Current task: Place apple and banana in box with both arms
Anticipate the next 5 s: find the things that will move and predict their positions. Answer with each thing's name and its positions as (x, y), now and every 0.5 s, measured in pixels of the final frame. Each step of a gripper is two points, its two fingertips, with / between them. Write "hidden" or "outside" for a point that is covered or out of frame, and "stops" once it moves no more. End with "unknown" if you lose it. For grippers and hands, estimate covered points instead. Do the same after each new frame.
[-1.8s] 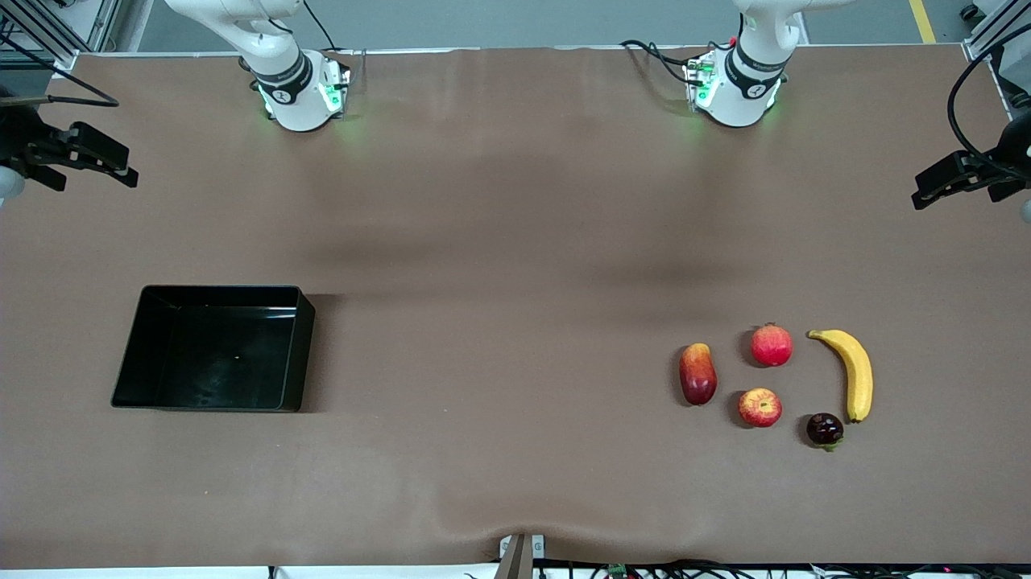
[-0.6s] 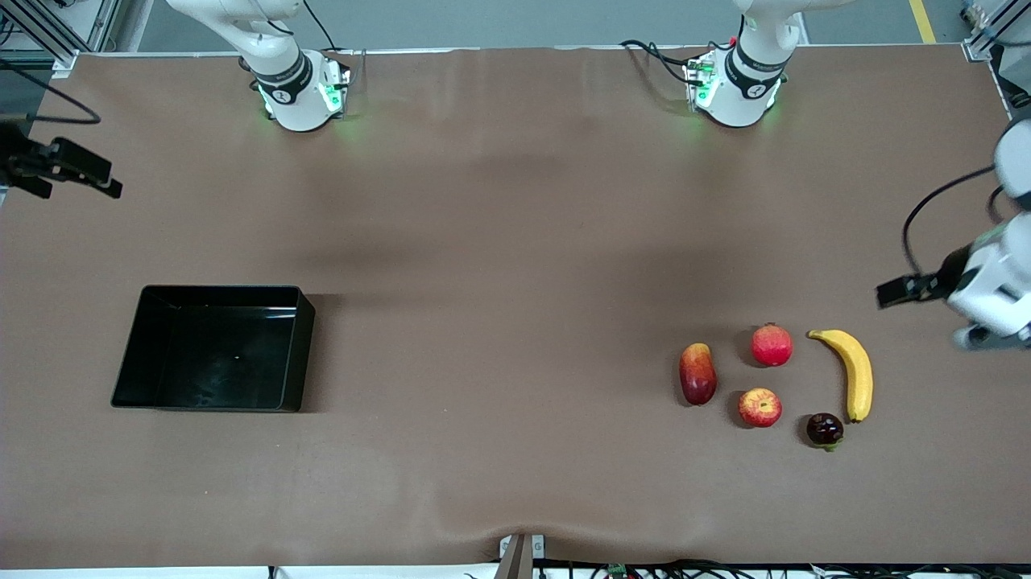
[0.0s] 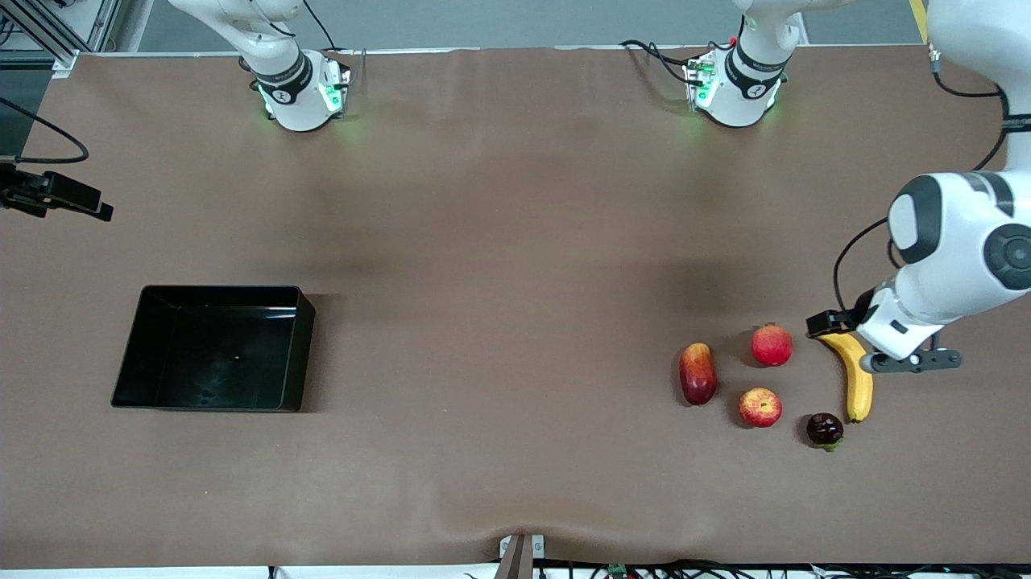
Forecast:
black box: (214, 347) (214, 347) (214, 347) (214, 347) (214, 347) (214, 347) (214, 347) (227, 344) (241, 340) (332, 326) (441, 311)
red-yellow apple: (760, 407) (760, 407) (760, 407) (760, 407) (760, 407) (763, 415) (787, 401) (796, 375) (804, 349) (765, 326) (716, 304)
robot's left gripper: (813, 334)/(862, 330) (801, 343)/(848, 340) (773, 385)/(820, 385) (754, 399)/(798, 399) (737, 402)/(779, 402) (744, 410)/(777, 409) (765, 395)/(804, 396) (765, 369)/(806, 370) (775, 340)/(817, 341) (780, 321)/(824, 318) (681, 291)/(723, 283)
robot's right gripper: (48, 211)/(108, 214) (46, 211)/(107, 214) (60, 235)/(117, 240) (83, 301)/(132, 309) (113, 331)/(155, 342) (106, 353)/(149, 357) (124, 352)/(163, 354) (146, 353)/(154, 353) (155, 354)/(156, 353) (255, 351)/(257, 350) (390, 321)/(391, 321)

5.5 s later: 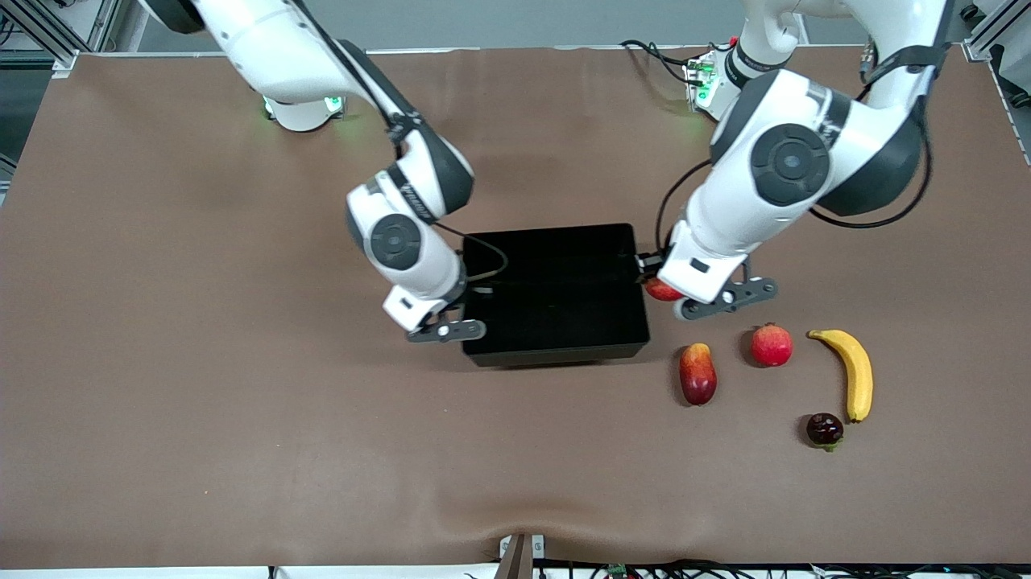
black box: (554, 294) (586, 302) stops
red-yellow apple: (665, 281) hidden hidden hidden hidden (628, 298) stops
robot's left gripper: (642, 277)/(683, 266) (609, 283)/(644, 271) (612, 285)/(643, 273) (607, 295)/(637, 283) (608, 298)/(637, 287) (610, 305)/(650, 287) (679, 322)/(725, 300) (818, 345)/(862, 328) (843, 361)/(885, 347) (845, 364)/(877, 355) (853, 361)/(871, 358)
robot's right gripper: (469, 306)/(470, 306) (505, 309)/(507, 309) (489, 316)/(523, 313) (465, 333)/(509, 332) (366, 346)/(415, 348) (247, 353)/(298, 353) (162, 327)/(215, 327) (122, 264)/(181, 263) (92, 207)/(157, 203) (91, 192)/(156, 187) (88, 196)/(153, 187)

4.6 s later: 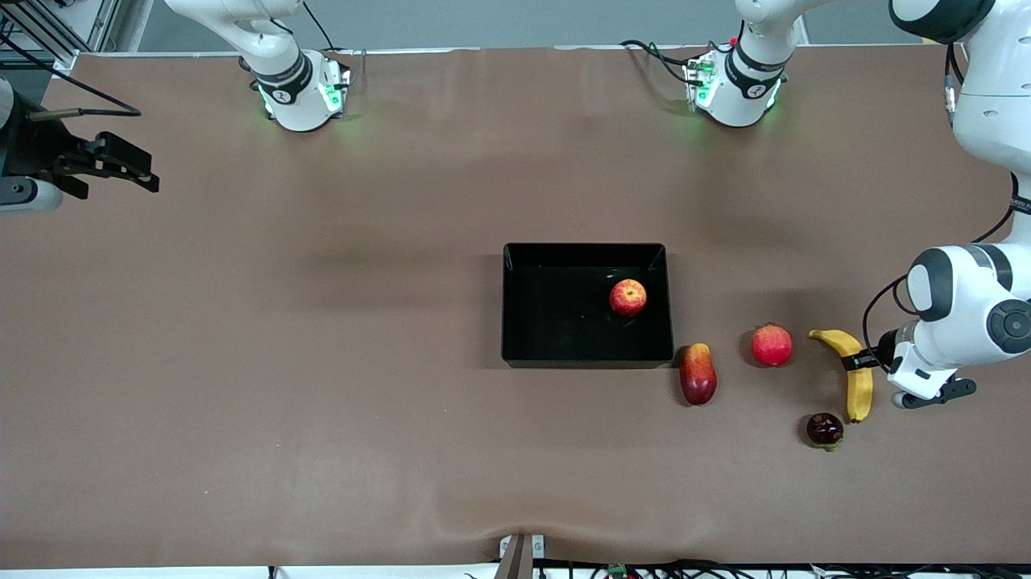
yellow banana: (849, 372) (859, 365) (851, 320) (755, 318) (657, 324) (592, 327) (574, 324) (557, 322) (546, 320) stops
robot's left gripper: (846, 364)/(873, 356) (860, 357)/(877, 354) (851, 312)/(872, 310) (754, 306)/(772, 296) (625, 328)/(639, 315) (572, 301)/(588, 291) (558, 299)/(574, 291) (545, 308)/(560, 301) (545, 328)/(584, 312) (663, 345)/(714, 321) (786, 320)/(844, 300)

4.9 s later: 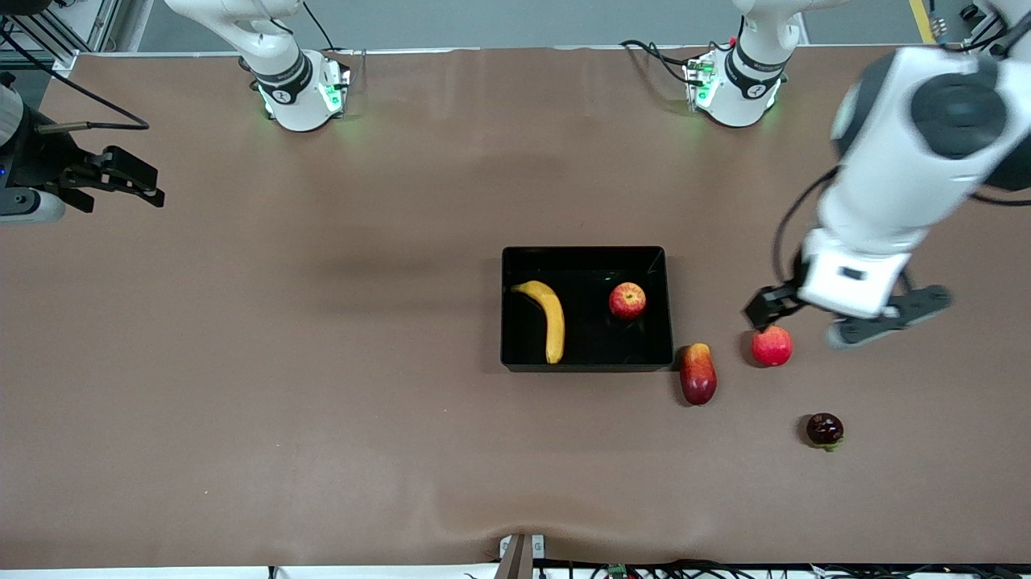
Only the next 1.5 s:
robot's left gripper: (759, 327)/(816, 305) (850, 261)/(914, 250) (842, 204)/(906, 194) (846, 193)/(911, 185)

